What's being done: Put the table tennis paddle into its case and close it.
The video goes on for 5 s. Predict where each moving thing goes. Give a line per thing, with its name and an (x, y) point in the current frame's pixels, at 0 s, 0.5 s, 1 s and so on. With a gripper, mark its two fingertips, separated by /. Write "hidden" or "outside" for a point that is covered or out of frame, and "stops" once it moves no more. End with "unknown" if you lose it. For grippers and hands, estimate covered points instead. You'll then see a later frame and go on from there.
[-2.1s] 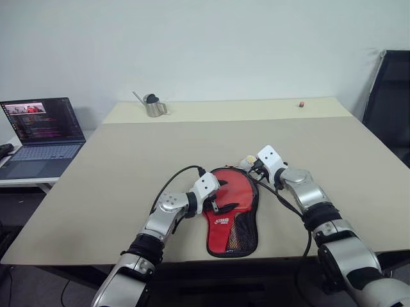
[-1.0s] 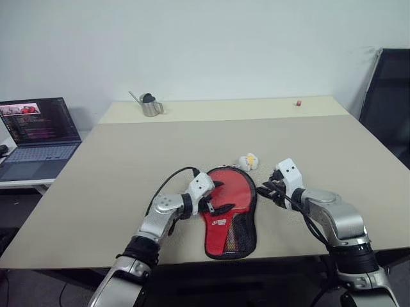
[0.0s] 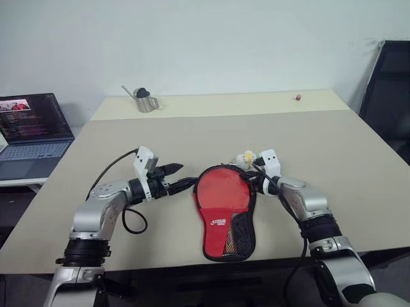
red and black paddle case: (225, 212) (221, 221) (221, 229) (222, 229) (223, 229) (223, 229) (222, 227) (221, 228) (225, 228) (230, 227) (236, 229)
white plush keychain zipper pull: (246, 160) (239, 162) (235, 165) (236, 165) (237, 165) (238, 164) (236, 162) (237, 162) (259, 163) (286, 183) (301, 224)
left gripper: (184, 166)/(199, 179) (180, 180)/(191, 196) (189, 184)/(199, 201) (202, 189)/(213, 208) (212, 192)/(221, 212) (212, 192)/(222, 212) (215, 188)/(225, 207) (222, 193)/(230, 216) (227, 194)/(234, 216) (231, 193)/(238, 215) (234, 191)/(241, 213)
right gripper: (244, 172)/(240, 175) (241, 180)/(238, 182) (243, 178)/(237, 182) (255, 162)/(243, 169) (256, 149)/(240, 157) (233, 152)/(222, 160) (229, 158)/(225, 163) (229, 158)/(226, 162) (252, 157)/(249, 161) (279, 177)/(275, 181) (293, 217)/(288, 224)

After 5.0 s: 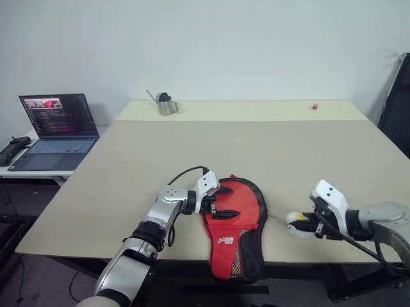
red and black paddle case: (236, 229) (236, 232) (235, 232) (232, 232) (229, 232) (226, 232) (224, 231) (222, 223) (220, 216) stops
white plush keychain zipper pull: (301, 224) (300, 249) (297, 256) (286, 266) (269, 276) (265, 277) (264, 276) (264, 270) (264, 257) (264, 252) (263, 250)
left gripper: (234, 191)/(241, 213) (234, 190)/(241, 212) (233, 189)/(240, 210) (221, 187)/(229, 207) (197, 185)/(205, 204) (187, 187)/(197, 206) (180, 187)/(191, 207) (182, 186)/(193, 207) (185, 186)/(196, 207) (188, 186)/(199, 207) (191, 186)/(202, 207)
right gripper: (293, 217)/(288, 224) (292, 239)/(287, 247) (293, 228)/(287, 239) (283, 198)/(275, 212) (253, 176)/(243, 187) (239, 178)/(231, 187) (232, 180)/(228, 185) (230, 174)/(227, 177) (228, 168)/(225, 171) (227, 166)/(224, 169) (227, 165)/(222, 169)

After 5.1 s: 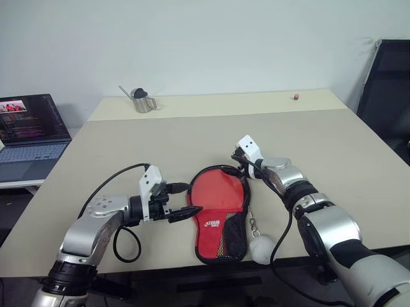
red and black paddle case: (219, 213) (222, 213) (224, 212) (225, 212) (225, 212) (225, 212) (228, 211) (232, 212) (233, 212) (236, 213) (239, 214)
white plush keychain zipper pull: (263, 249) (265, 251) (267, 250) (267, 248) (267, 246) (268, 244) (276, 223) (281, 223) (282, 240) (283, 261) (282, 281)
left gripper: (192, 186)/(203, 207) (213, 186)/(219, 208) (228, 191)/(232, 214) (229, 190)/(233, 214) (230, 190)/(233, 213) (230, 189)/(233, 213) (236, 187)/(240, 211) (244, 188)/(247, 212) (247, 188)/(249, 213) (250, 189)/(252, 214) (255, 190)/(258, 214)
right gripper: (227, 164)/(222, 169) (243, 166)/(232, 182) (263, 213)/(257, 242) (263, 233)/(258, 264) (261, 235)/(258, 254) (259, 237)/(258, 244) (268, 215)/(266, 223) (272, 213)/(268, 222) (274, 230)/(270, 239) (275, 249)/(271, 259) (275, 270)/(270, 278)

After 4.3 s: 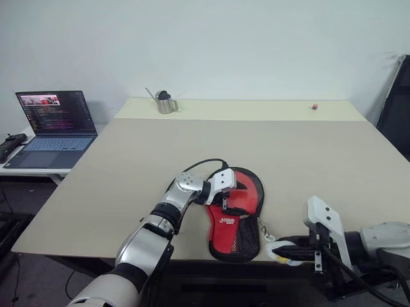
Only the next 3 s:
white plush keychain zipper pull: (284, 253) (283, 273) (282, 293) (279, 290) (259, 276) (249, 276) (251, 276)
left gripper: (248, 189)/(250, 214) (253, 189)/(256, 214) (258, 190)/(262, 214) (258, 189)/(262, 214) (249, 186)/(253, 210) (225, 184)/(234, 206) (193, 182)/(209, 201)
right gripper: (275, 241)/(271, 251) (275, 262)/(270, 270) (275, 283)/(269, 290) (271, 279)/(264, 293) (270, 218)/(260, 238) (272, 177)/(260, 197) (280, 168)/(269, 182)

